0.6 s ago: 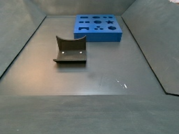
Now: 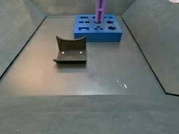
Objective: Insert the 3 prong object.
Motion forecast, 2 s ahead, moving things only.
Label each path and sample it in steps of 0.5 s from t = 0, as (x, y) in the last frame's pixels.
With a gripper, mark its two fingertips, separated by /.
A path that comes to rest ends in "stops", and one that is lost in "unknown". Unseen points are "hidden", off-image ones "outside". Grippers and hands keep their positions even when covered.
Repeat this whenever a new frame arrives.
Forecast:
purple three-prong peg: (101, 5) (101, 8) (101, 11) (100, 14) (100, 18)
robot gripper: outside outside (94, 2)/(109, 2) (94, 6)/(108, 6) (93, 11)/(107, 11)

